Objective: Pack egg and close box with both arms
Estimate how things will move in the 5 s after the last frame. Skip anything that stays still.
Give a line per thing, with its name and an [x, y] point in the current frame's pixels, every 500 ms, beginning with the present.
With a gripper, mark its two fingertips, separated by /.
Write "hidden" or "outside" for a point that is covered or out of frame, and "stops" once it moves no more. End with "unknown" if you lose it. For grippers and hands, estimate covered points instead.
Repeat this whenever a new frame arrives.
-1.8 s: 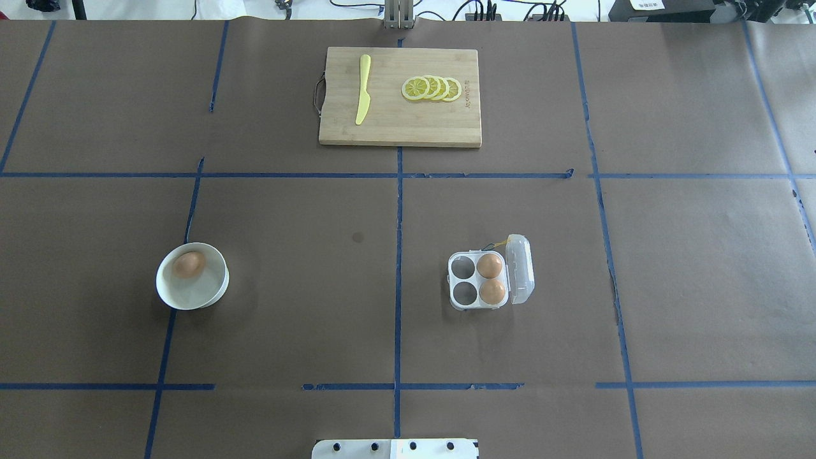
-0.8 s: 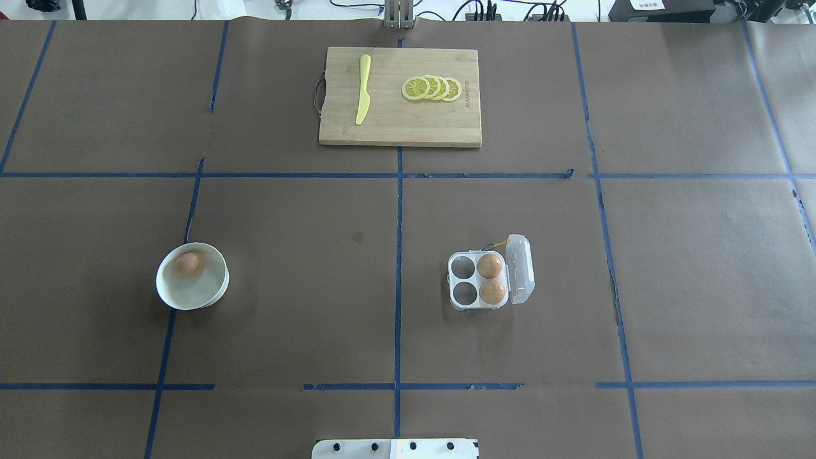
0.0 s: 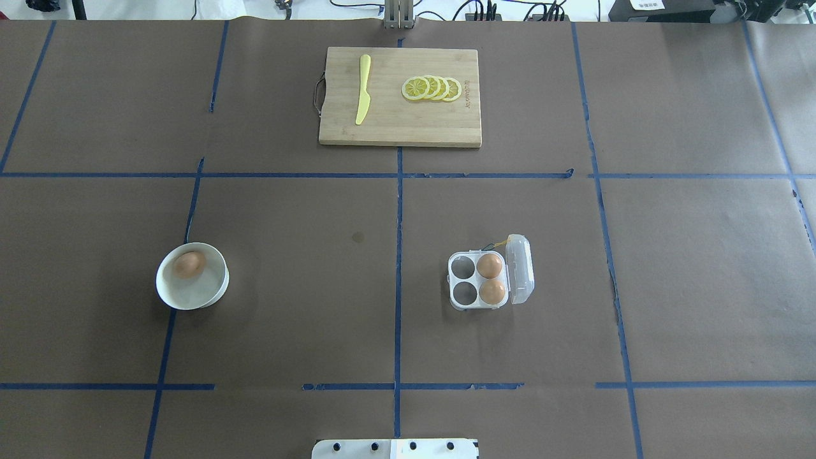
robot's left gripper: outside outside/[37, 175] [118, 192]/[155, 219] [166, 226]/[197, 257] [172, 249]/[201, 279] [173, 257]/[199, 283] [178, 258]/[202, 283] [182, 258]/[206, 282] [184, 257]/[207, 281] [183, 258]/[206, 281] [186, 260]/[202, 276]
robot's right gripper: outside outside [815, 172]/outside [815, 173]/outside [815, 176]/outside stops

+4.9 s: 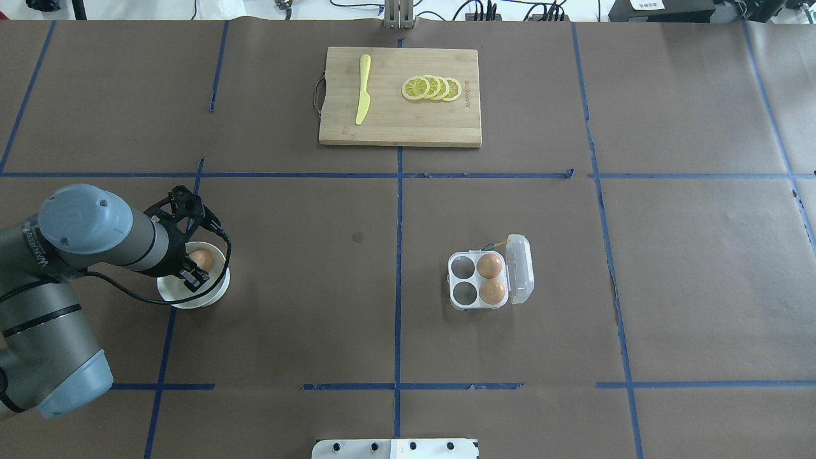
brown egg: [200, 260] [196, 246] [198, 233] [285, 232] [373, 236] [417, 244] [456, 248] [464, 256] [464, 273] stops
robot's left gripper: [186, 261]/[202, 277] [186, 254]/[202, 270] [179, 232]/[197, 248] [240, 213]/[260, 228] [353, 241]/[375, 252] [411, 264]/[432, 276] [442, 256]/[463, 270] [450, 263]/[471, 278] [451, 278]/[472, 293] stops

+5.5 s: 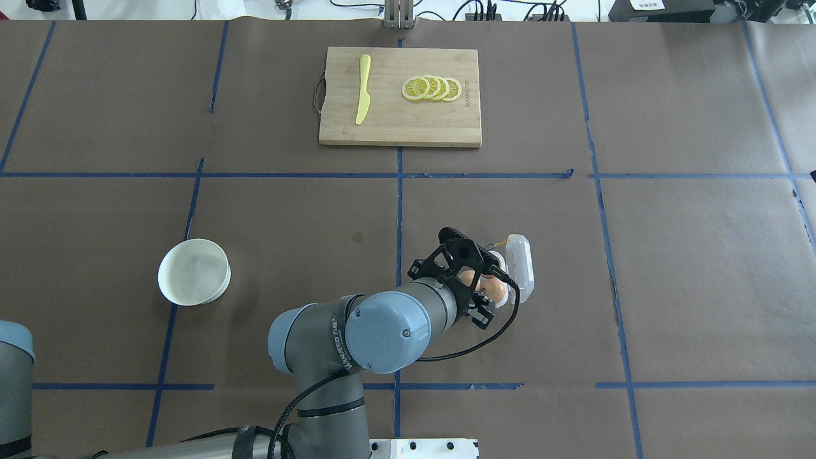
robot's left gripper: [455, 274]/[480, 292] [447, 266]/[489, 296] [440, 244]/[484, 273] [362, 190]/[408, 213] [256, 144]/[300, 166] [185, 116]/[226, 142] [172, 112]/[214, 138] [168, 109]/[210, 135] [149, 105]/[191, 132] [86, 100]/[127, 128] [17, 82]/[57, 111]
robot's right gripper: [813, 181]/outside [812, 181]/outside [794, 180]/outside [715, 183]/[755, 182] [626, 210]/[666, 214] [572, 246]/[612, 250] [537, 255]/[579, 261] [471, 262]/[515, 272] [475, 251]/[523, 263] [551, 207]/[598, 224] [652, 160]/[698, 174]

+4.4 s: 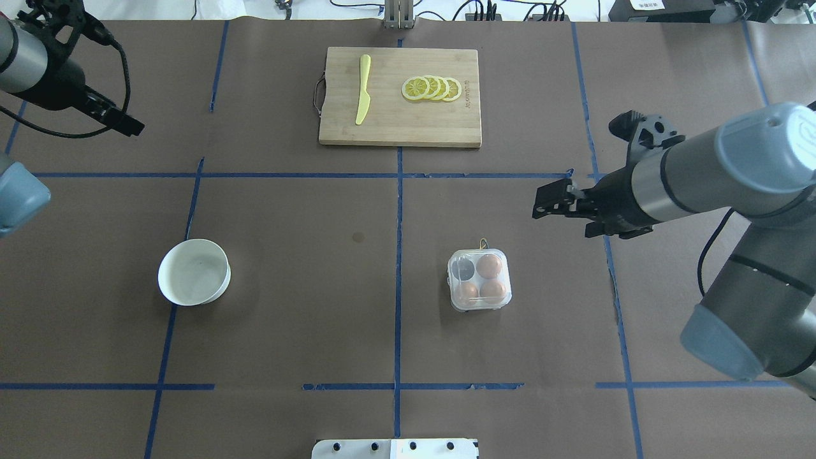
robot's left gripper: [98, 101]/[139, 129] [34, 88]/[74, 116] outside outside outside outside outside outside outside outside outside
robot's right gripper: [534, 216]/[582, 233] [628, 170]/[675, 185] [748, 140]/[794, 145] outside outside outside outside outside outside outside outside

